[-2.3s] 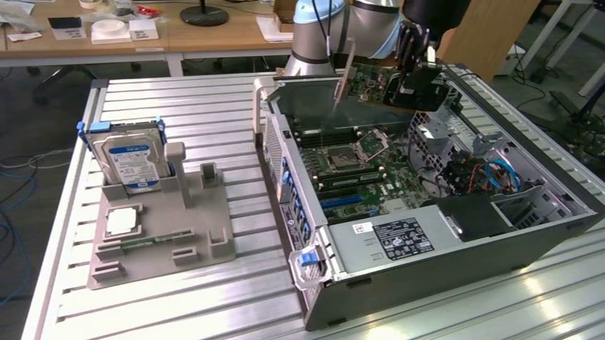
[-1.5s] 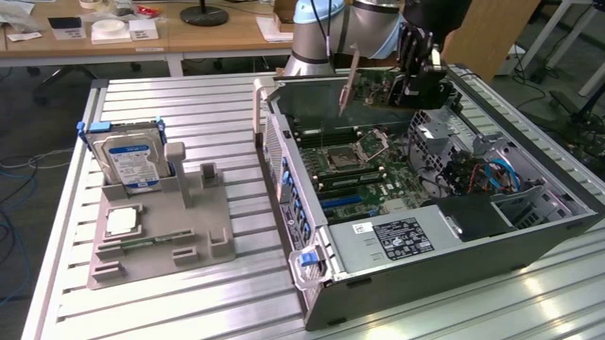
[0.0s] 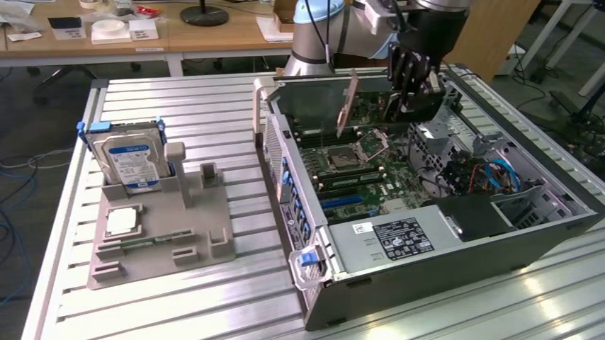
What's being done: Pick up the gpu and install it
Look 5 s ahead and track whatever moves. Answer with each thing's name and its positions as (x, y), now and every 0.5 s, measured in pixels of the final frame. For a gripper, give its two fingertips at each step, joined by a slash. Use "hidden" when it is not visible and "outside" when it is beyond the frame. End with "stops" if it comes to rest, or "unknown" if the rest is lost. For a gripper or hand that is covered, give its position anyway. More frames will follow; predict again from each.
graphics card: (390, 106) (389, 109) (386, 113) (383, 116) (377, 122) (373, 127) (370, 132) (367, 137) (361, 142) (359, 148) (357, 154)
black two-finger gripper: (397, 120)/(395, 114) (395, 123)/(393, 117) (391, 126)/(390, 121) (389, 129)/(387, 124) (382, 134)/(380, 128) (378, 139)/(376, 133) (375, 143)/(373, 138) (373, 147)/(371, 142) (366, 153)/(365, 147) (364, 158)/(362, 153) (362, 163)/(360, 157)

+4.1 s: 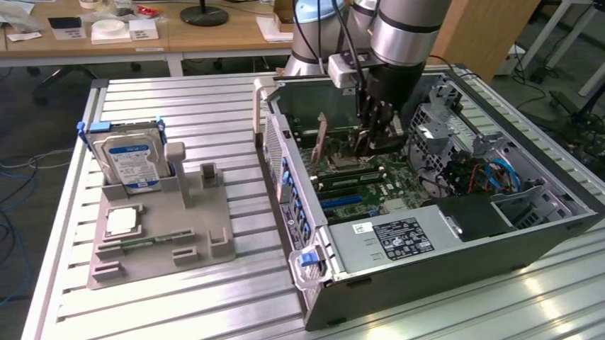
graphics card: (360, 144) (358, 150) (357, 155) (356, 159) (356, 162) (355, 165) (355, 168) (354, 172) (353, 177) (352, 180) (351, 182)
black two-finger gripper: (365, 154)/(363, 148) (364, 159)/(362, 154) (362, 164)/(360, 158) (360, 168)/(358, 162) (360, 171)/(358, 165) (359, 174)/(357, 168) (358, 176)/(357, 171) (357, 180)/(355, 174) (355, 184)/(353, 179) (353, 187)/(352, 182) (352, 189)/(350, 184)

